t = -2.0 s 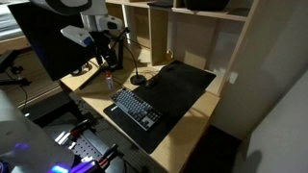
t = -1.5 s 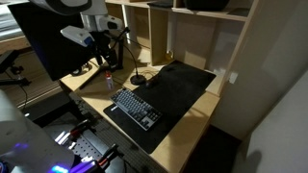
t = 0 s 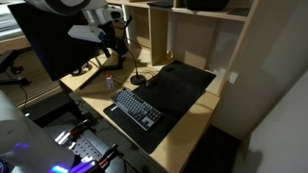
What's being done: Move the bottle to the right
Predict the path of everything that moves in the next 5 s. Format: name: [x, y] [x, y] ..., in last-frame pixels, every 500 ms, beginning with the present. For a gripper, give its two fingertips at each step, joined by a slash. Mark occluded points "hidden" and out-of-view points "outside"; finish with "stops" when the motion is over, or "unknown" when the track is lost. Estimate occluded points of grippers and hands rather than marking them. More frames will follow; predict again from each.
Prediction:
gripper: [124, 60]/[110, 57] [125, 59]/[111, 55] [119, 57]/[104, 54] [102, 44]/[86, 44] [101, 53]/[86, 54] [104, 65]/[91, 65] [107, 66]/[94, 65] [109, 71]/[98, 68] [109, 70]/[98, 68] [109, 72]/[98, 69] [108, 73]/[98, 69]

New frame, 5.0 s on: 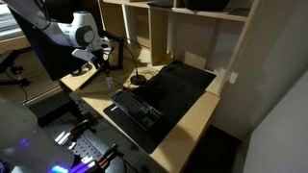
gripper: [108, 73]/[98, 69] [108, 71]/[99, 66] [107, 75]/[99, 69] [109, 74]/[103, 68] [107, 75]/[103, 69] [107, 74]/[104, 67] [107, 76]/[105, 69] [107, 77]/[105, 70] [106, 78]/[105, 71] [108, 77]/[107, 69] [102, 79]/[102, 72]

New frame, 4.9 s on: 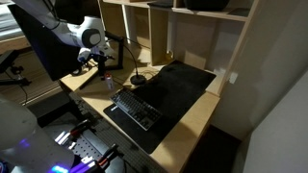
gripper: [104, 79]/[104, 72] [101, 79]/[101, 71] [101, 76]/[102, 68] [109, 76]/[112, 69] [120, 79]/[123, 71] [129, 76]/[129, 69] [129, 73]/[129, 67] [119, 77]/[116, 71] [113, 79]/[110, 73] [110, 83]/[108, 76] [109, 83]/[108, 78]

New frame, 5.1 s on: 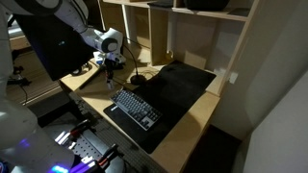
small white bottle with red cap: [109, 81] [108, 81] [124, 77] [137, 74] [151, 81] [157, 84] [164, 83] [172, 82] [177, 78] [183, 74] [187, 70]
gripper: [109, 83]/[107, 79] [107, 82]/[106, 79] [126, 76]/[126, 72] [135, 75]/[136, 70] [148, 81]/[150, 77] [154, 85]/[157, 81] [166, 83]/[170, 80] [169, 81]/[174, 79] [178, 73]/[184, 72] [179, 72]/[185, 71] [185, 67]/[191, 66]

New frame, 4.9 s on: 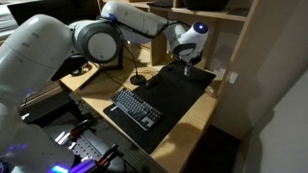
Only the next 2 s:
gripper: [185, 66]/[191, 66] [185, 70]/[190, 70] [187, 70]/[193, 70] [189, 71]/[194, 72] [190, 70]/[199, 71]

